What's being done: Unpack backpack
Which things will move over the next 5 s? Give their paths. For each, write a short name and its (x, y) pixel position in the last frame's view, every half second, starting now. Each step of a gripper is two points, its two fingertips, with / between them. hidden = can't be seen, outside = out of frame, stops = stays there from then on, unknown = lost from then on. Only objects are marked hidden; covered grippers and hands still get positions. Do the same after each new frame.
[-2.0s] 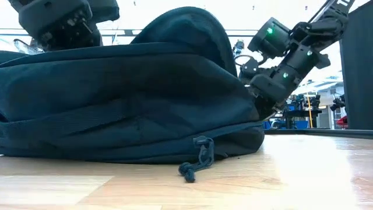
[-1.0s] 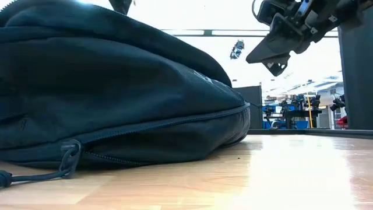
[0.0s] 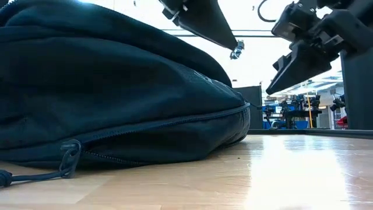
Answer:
robot's left gripper: (228, 44)/(233, 45) (237, 44)/(246, 45) (251, 51)/(264, 54) (250, 52)/(264, 56) (239, 64)/(250, 71) (236, 68)/(245, 76) (248, 79)/(254, 94) (254, 70)/(260, 84) (249, 72)/(254, 87) (251, 79)/(252, 80) (248, 75)/(248, 75)
robot's right gripper: (272, 90)/(268, 92) (275, 100)/(267, 101) (268, 97)/(261, 99) (254, 115)/(248, 116) (248, 120)/(246, 120) (258, 102)/(257, 102) (252, 77)/(252, 77) (252, 74)/(252, 74) (254, 69)/(254, 69) (254, 67)/(254, 67) (266, 32)/(259, 35)

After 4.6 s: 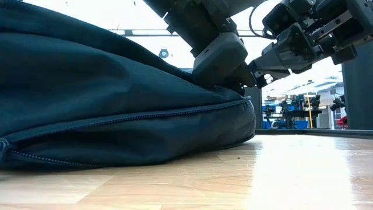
dark blue backpack: (101, 97) (107, 93) (117, 86) (121, 82) (118, 83) (113, 87) (113, 86) (114, 86) (115, 87) (117, 87) (119, 89)
robot's left gripper: (251, 79)/(251, 79) (245, 73)/(245, 73) (259, 41)/(259, 41) (268, 28)/(268, 28) (246, 30)/(246, 30) (205, 39)/(205, 39) (204, 36)/(204, 36) (226, 23)/(226, 23) (226, 25)/(226, 25) (198, 25)/(198, 26) (154, 14)/(154, 14)
robot's right gripper: (253, 64)/(253, 64) (262, 47)/(253, 50) (257, 68)/(241, 65) (247, 67)/(232, 62) (218, 74)/(217, 74) (223, 60)/(223, 60) (231, 37)/(226, 36) (205, 48)/(194, 43) (193, 62)/(192, 62) (203, 61)/(203, 61) (211, 72)/(211, 72)

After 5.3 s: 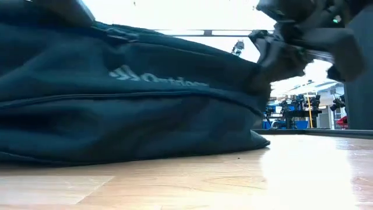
dark blue backpack: (119, 91) (150, 92) (180, 93) (187, 93) (190, 93) (198, 101) (207, 110) (214, 105) (220, 100) (228, 94) (236, 89)
robot's left gripper: (95, 24)/(95, 24) (64, 19)/(64, 19) (130, 29)/(130, 29) (155, 38)/(155, 38) (161, 49)/(161, 49) (164, 47)/(164, 47) (166, 34)/(166, 34) (153, 35)/(153, 35) (156, 9)/(156, 9) (184, 20)/(184, 20) (187, 23)/(187, 23)
robot's right gripper: (243, 89)/(243, 89) (279, 113)/(279, 113) (294, 13)/(285, 20) outside outside/(199, 10) (162, 42)/(159, 44) (229, 110)/(228, 110) (303, 95)/(303, 95) (329, 101)/(329, 101) outside outside

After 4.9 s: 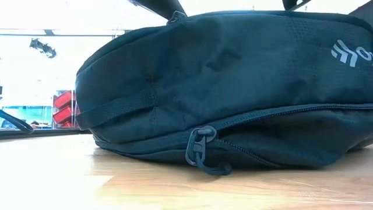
dark blue backpack: (236, 89) (236, 89) (236, 93) (236, 93) (236, 93) (254, 94) (277, 96) (285, 98) stops
white mesh pouch: hidden hidden hidden hidden hidden hidden (244, 38) (217, 40) (213, 41) stops
robot's left gripper: (186, 23)/(186, 23) (189, 5)/(188, 3) outside (94, 10)/(91, 5) (89, 97)/(91, 91) (123, 106)/(126, 100) (211, 83)/(209, 67) (177, 52)/(173, 39) (159, 70)/(159, 70) (163, 83)/(164, 80) (171, 92)/(171, 88)
robot's right gripper: outside outside (225, 12)/(210, 24) outside outside (343, 86)/(342, 85) (300, 98)/(300, 96) (326, 60)/(325, 60) outside outside (241, 3)/(240, 4)

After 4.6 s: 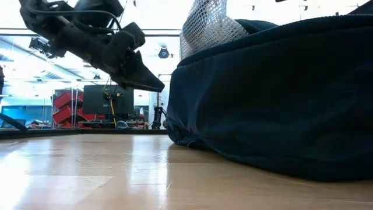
robot's left gripper: (162, 90)/(163, 87) (175, 92)/(175, 89) (181, 94)/(182, 93) (177, 96)/(177, 96) (170, 66)/(170, 66) (168, 61)/(168, 61) (177, 38)/(177, 38) (168, 44)/(168, 44) (150, 63)/(149, 63) (171, 92)/(169, 92) (178, 104)/(177, 106)
robot's right gripper: outside (236, 5)/(235, 5) (218, 24)/(218, 24) (208, 29)/(208, 31) (199, 24)/(200, 28) (167, 52)/(169, 57) (166, 52)/(168, 56) (167, 54)/(167, 55) (169, 56)/(170, 57) (165, 50)/(166, 52) (165, 51)/(166, 52)

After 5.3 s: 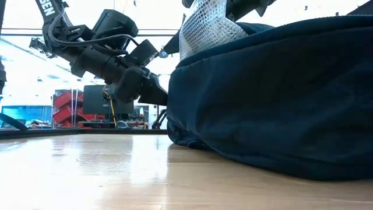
white mesh pouch: (213, 41) (212, 41) (212, 40) (212, 40) (212, 40) (212, 40) (212, 40) (216, 38) (223, 34) stops
robot's left gripper: (178, 104)/(178, 104) (170, 83)/(170, 83) (160, 55)/(160, 55) (160, 54)/(160, 54) (159, 57)/(159, 57) (159, 56)/(159, 56) (151, 56)/(151, 59) (144, 52)/(141, 50) (163, 68)/(158, 67) (180, 72)/(173, 68) (182, 67)/(170, 59)
robot's right gripper: (165, 51)/(166, 52) (168, 54)/(169, 56) (167, 51)/(172, 56) (151, 60)/(157, 63) (153, 62)/(157, 64) (157, 64)/(157, 64) (157, 64)/(157, 64) (150, 48)/(150, 48) (149, 35)/(149, 35) (151, 38)/(151, 38) (152, 40)/(152, 40)

